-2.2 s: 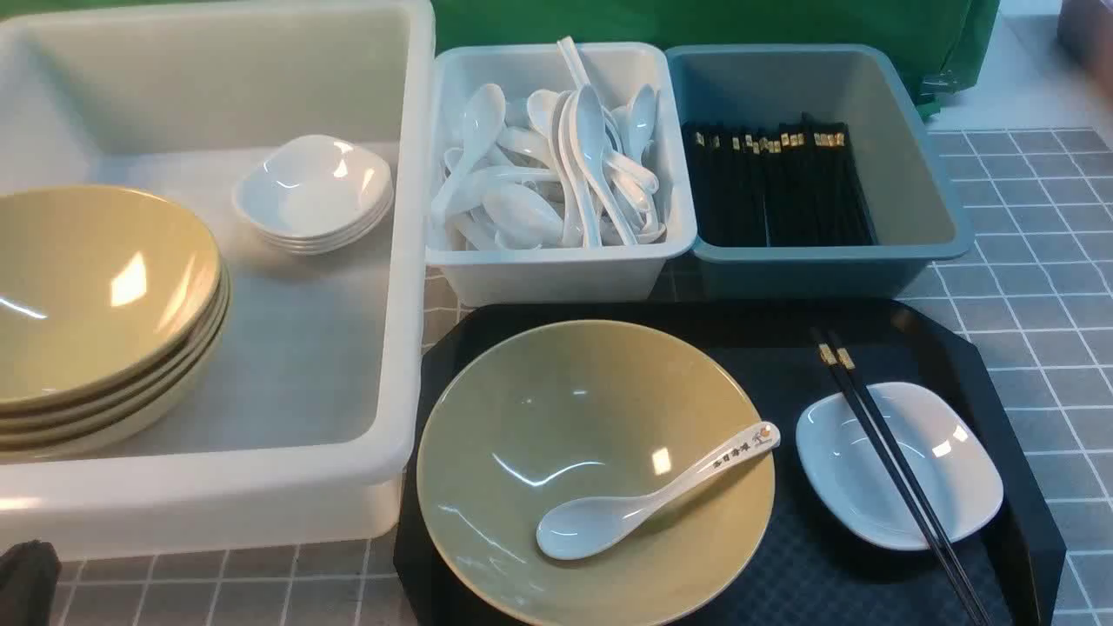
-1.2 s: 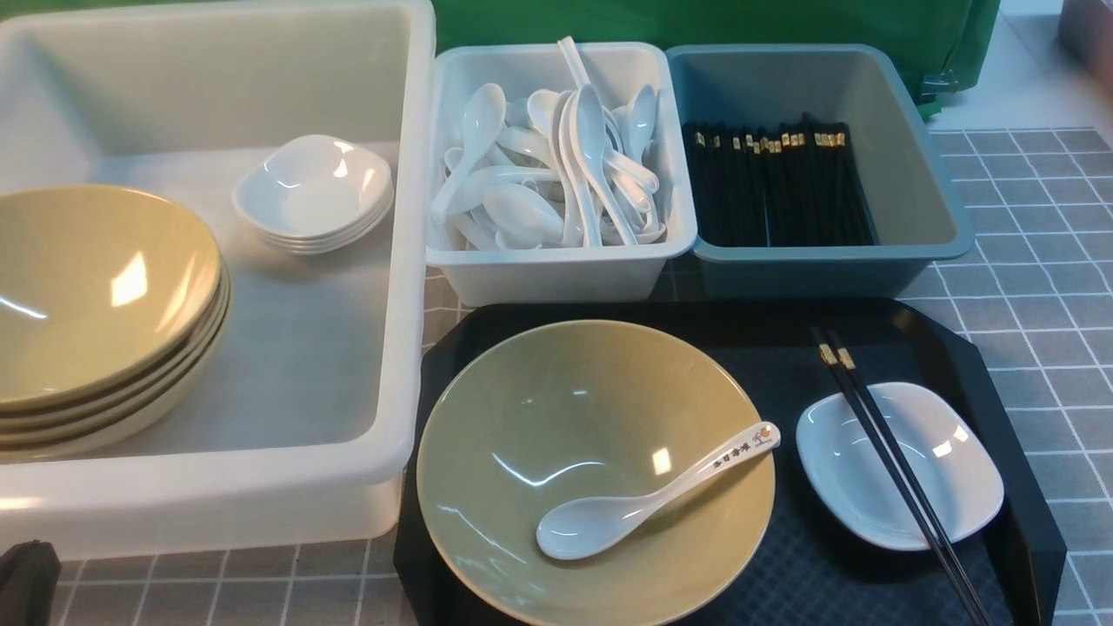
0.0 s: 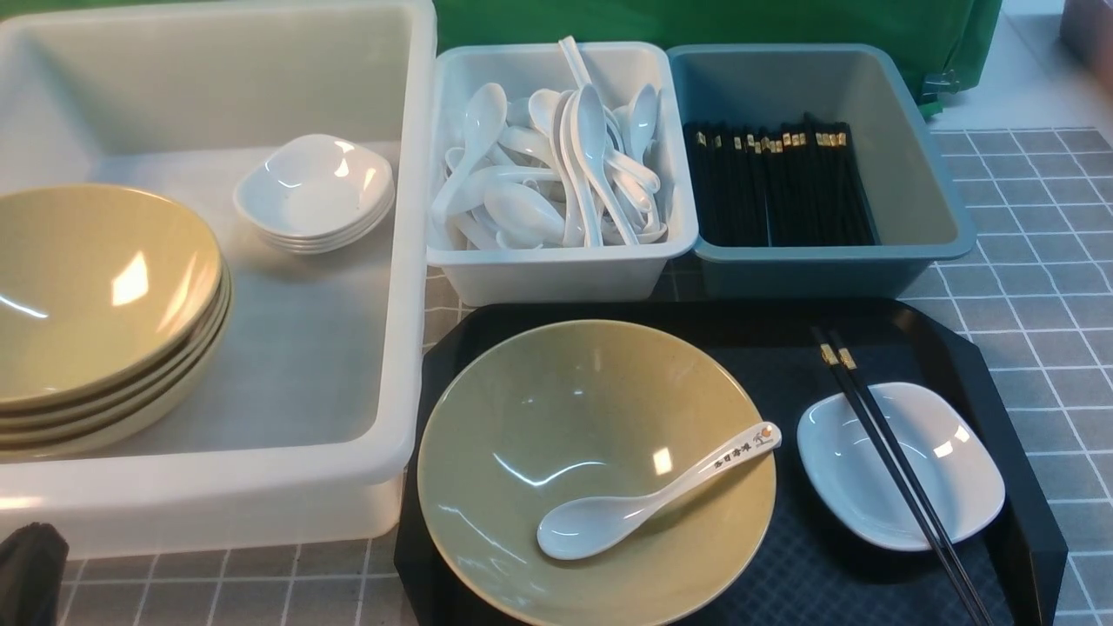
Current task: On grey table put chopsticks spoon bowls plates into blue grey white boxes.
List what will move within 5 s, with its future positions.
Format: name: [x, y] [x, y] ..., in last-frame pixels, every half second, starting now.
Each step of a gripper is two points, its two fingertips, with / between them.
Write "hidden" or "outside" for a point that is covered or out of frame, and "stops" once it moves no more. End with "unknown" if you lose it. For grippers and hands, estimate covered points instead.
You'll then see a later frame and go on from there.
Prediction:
pair of black chopsticks: [903, 478] [903, 478] [903, 478] [903, 478] [903, 478] [903, 478] [903, 478] [910, 479] [920, 474] [900, 328] [869, 187]
robot's left gripper: [45, 544]/[45, 544] [78, 503]/[78, 503] outside [37, 329]/[37, 329] [364, 409]/[364, 409] [520, 472]/[520, 472] [536, 454]/[536, 454] [548, 433]/[548, 434] [542, 442]/[543, 442] [582, 368]/[582, 368] [562, 151]/[562, 152]
robot's right gripper: outside outside outside outside [1019, 465]/[1024, 461] [875, 458]/[928, 430] [873, 465]/[937, 440] [886, 460]/[916, 448] [887, 467]/[909, 459] [906, 367]/[926, 358] [819, 103]/[839, 98]

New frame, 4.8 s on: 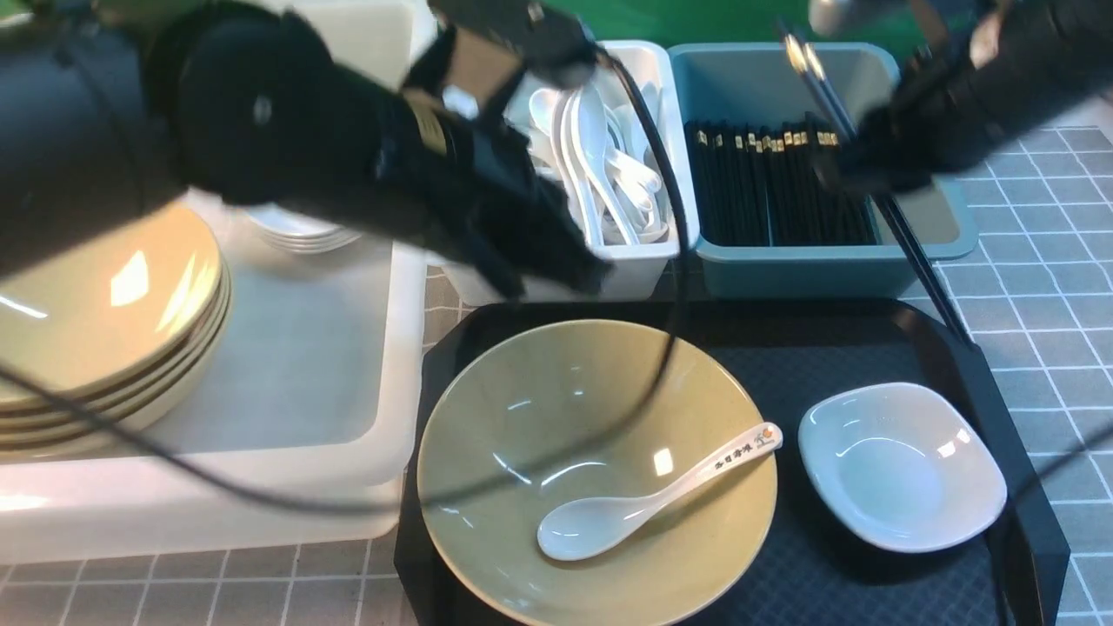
pair of black chopsticks: [876, 186] [858, 187] [839, 189] [824, 190] hidden hidden [824, 190] stops
white soup spoon: [649, 501] [649, 501] [649, 501] [649, 501] [649, 501] [650, 501] [645, 451] [601, 238] [589, 211] [578, 183] [571, 170]
robot's left gripper: [569, 242]/[570, 242] [573, 94]/[573, 95] [578, 137]/[578, 137] [449, 147]/[450, 147] [340, 406]/[340, 406] [346, 466]/[347, 466] [348, 464]/[348, 464] [360, 363]/[361, 363] [419, 306]/[420, 306] [455, 302]/[455, 302] [490, 212]/[491, 213]
robot's right gripper: [849, 186]/[869, 178] [811, 50]/[829, 51] [791, 155]/[837, 156] [774, 126]/[832, 95] [737, 428]/[746, 354] [690, 520]/[678, 451] [672, 524]/[667, 504] [587, 180]/[597, 162] [574, 96]/[590, 88] [563, 126]/[623, 96] [655, 86]/[668, 71]

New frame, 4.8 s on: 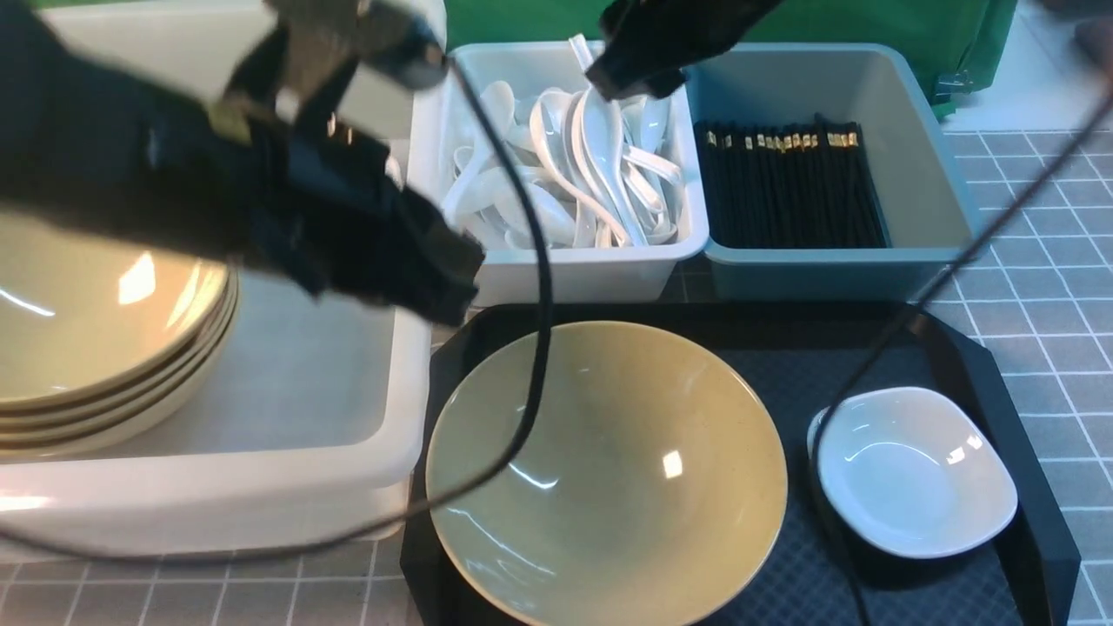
large beige bowl: [596, 473] [596, 473] [596, 473] [600, 468] [635, 383] [167, 219] [54, 243] [46, 275] stops
robot's left gripper: [469, 263]/[469, 263] [559, 302]/[567, 309] [520, 307]/[555, 342] [543, 350]/[566, 372] [559, 248]/[562, 249] outside outside outside outside [467, 232]/[539, 253] [756, 348]/[819, 386]
robot's right gripper: [617, 90]/[659, 56] [711, 172]/[714, 167] [871, 350]/[874, 344] [886, 358]/[890, 352] [853, 328]/[857, 321] [753, 265]/[757, 257] [755, 277]/[758, 269] [768, 299]/[771, 291] [770, 300]/[773, 292] [1003, 378]/[1008, 371] outside

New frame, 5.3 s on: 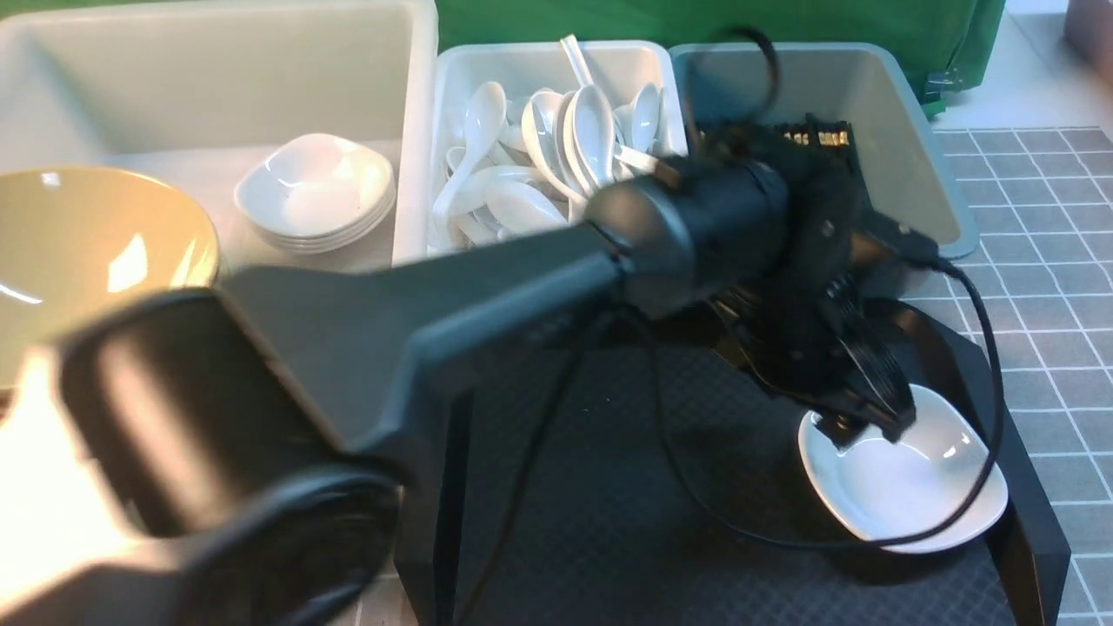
small white dish: [903, 468] [913, 480] [677, 234] [343, 43] [271, 87] [297, 150] [310, 171] [318, 177] stops
robot's left gripper: [799, 395]/[856, 436] [852, 435]/[863, 441] [657, 96]/[659, 97] outside [245, 86]/[246, 86] [259, 162]/[298, 166] outside/[257, 9] outside [27, 349]/[28, 349] [4, 443]/[4, 444] [23, 468]/[23, 468]
robot's right gripper: outside outside [957, 468]/[961, 460] [651, 362]/[654, 354] [536, 243]/[540, 236] [621, 247]/[624, 241] [643, 270]/[647, 262] [766, 144]/[773, 133] [926, 144]/[938, 129] [1054, 219]/[1070, 198] [1045, 263]/[1062, 239]

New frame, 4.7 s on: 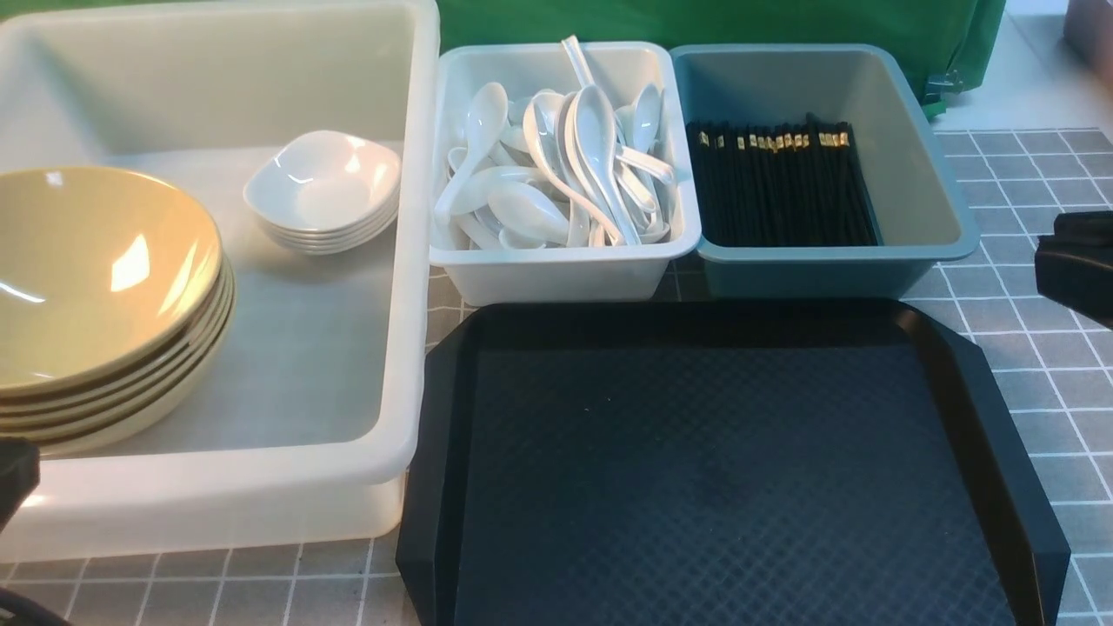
robot's left gripper: [17, 457]/[17, 457] [23, 468]/[23, 468] [23, 468]/[23, 468] [23, 468]/[23, 468] [23, 468]/[23, 468] [23, 468]/[23, 468] [32, 477]/[32, 477] [32, 491]/[32, 491] [20, 560]/[20, 560] [35, 559]/[35, 559] [36, 559]/[36, 559]
robot's right gripper: [1046, 260]/[1062, 237] [1045, 263]/[1063, 239] [1090, 260]/[1096, 255] outside outside stops

